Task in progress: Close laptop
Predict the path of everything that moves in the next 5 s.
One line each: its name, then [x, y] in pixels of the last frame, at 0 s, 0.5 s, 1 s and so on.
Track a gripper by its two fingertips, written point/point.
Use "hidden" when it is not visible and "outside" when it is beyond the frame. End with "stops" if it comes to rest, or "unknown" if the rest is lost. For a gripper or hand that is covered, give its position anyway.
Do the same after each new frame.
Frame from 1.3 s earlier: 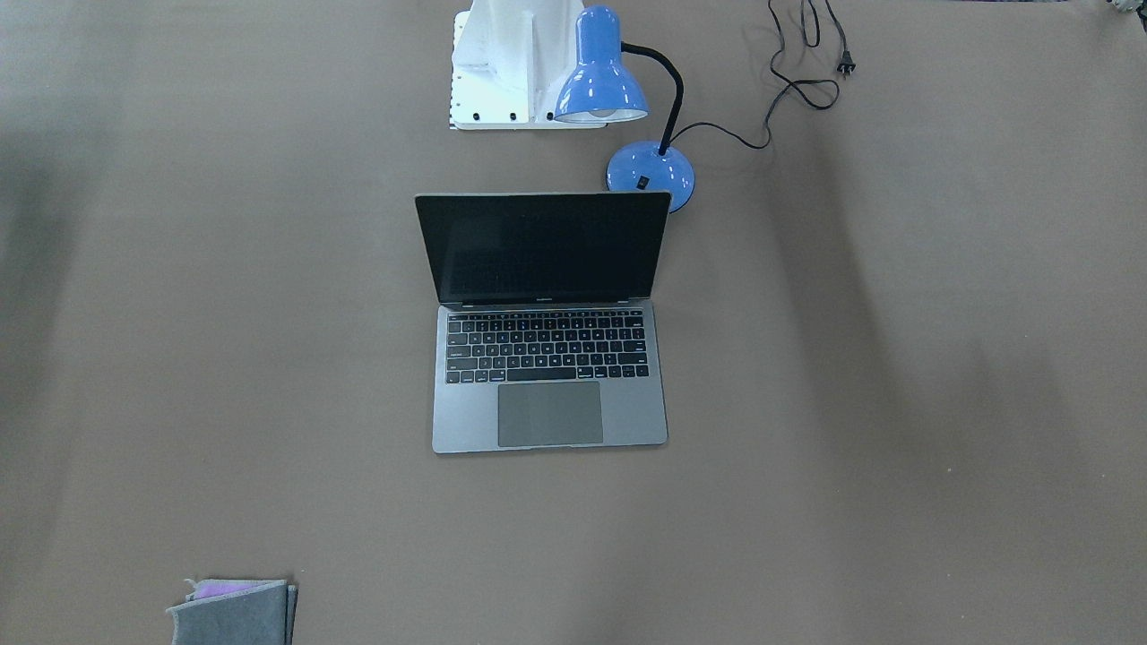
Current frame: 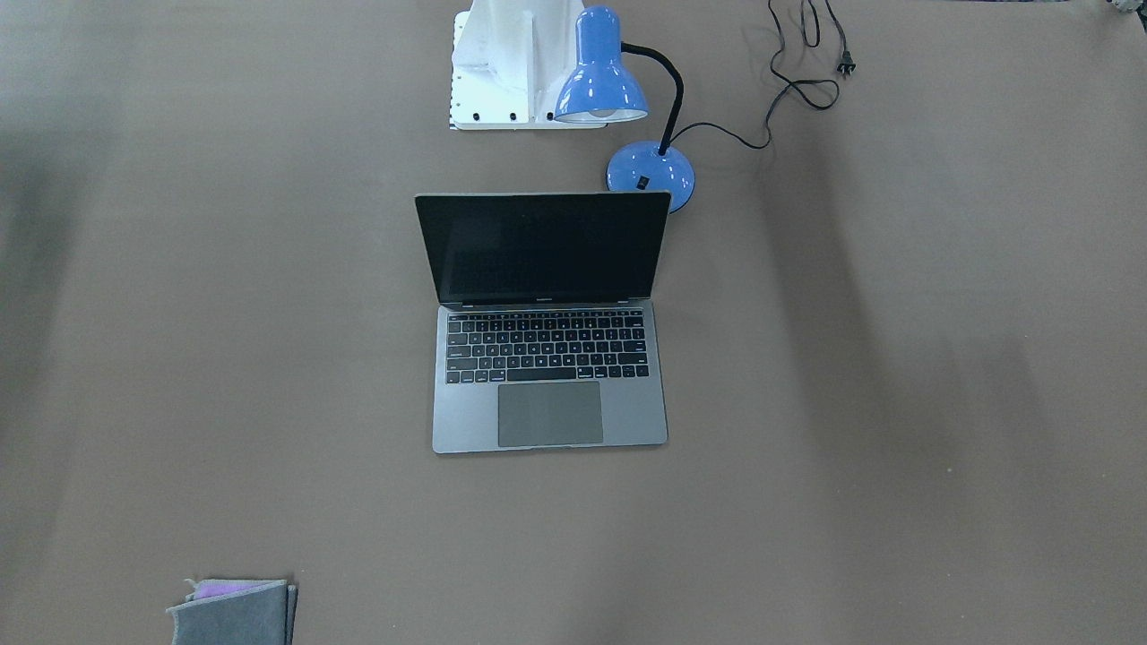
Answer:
silver laptop: [547, 322] [547, 322] [547, 322] [547, 322] [547, 322] [547, 322] [547, 322] [547, 323] [547, 328] [547, 347] [548, 366]
robot's left gripper: outside outside/[1112, 158] [953, 164]/[935, 159] [782, 165]/[767, 161] [696, 171]/[687, 169] [664, 184]/[663, 184] [655, 179]/[654, 178] [647, 184]/[646, 184] [648, 198]/[648, 198] [639, 241]/[638, 241] [643, 309]/[642, 309]
robot's right gripper: outside outside [128, 216]/[87, 234] [320, 180]/[284, 193] [387, 154]/[358, 166] [407, 161]/[405, 162] [414, 159]/[414, 159] [427, 174]/[427, 174] [433, 202]/[433, 202] [430, 246]/[430, 246] [426, 310]/[426, 310]

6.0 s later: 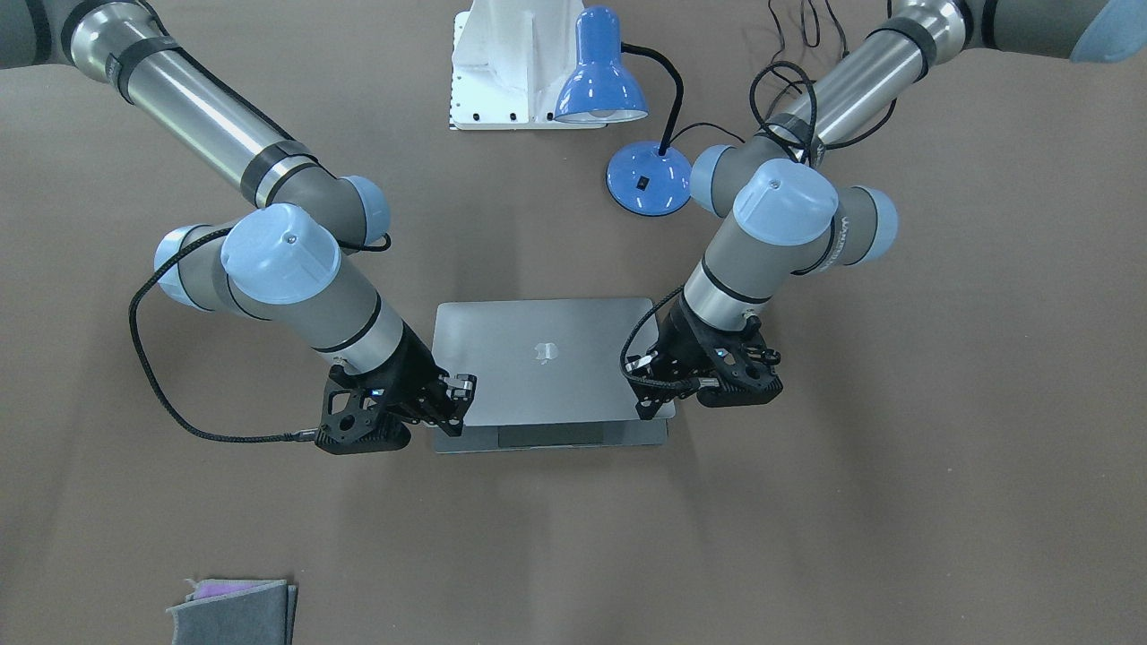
robot's left gripper: [642, 416]/[641, 416] [645, 440]/[645, 440] [652, 436]/[651, 437] [830, 405]/[797, 403] [1106, 360]/[1039, 345] outside outside outside outside outside outside
robot's right gripper: [459, 431]/[459, 431] [464, 451]/[464, 451] [462, 456]/[462, 456] [300, 482]/[283, 484] outside outside outside outside outside outside outside

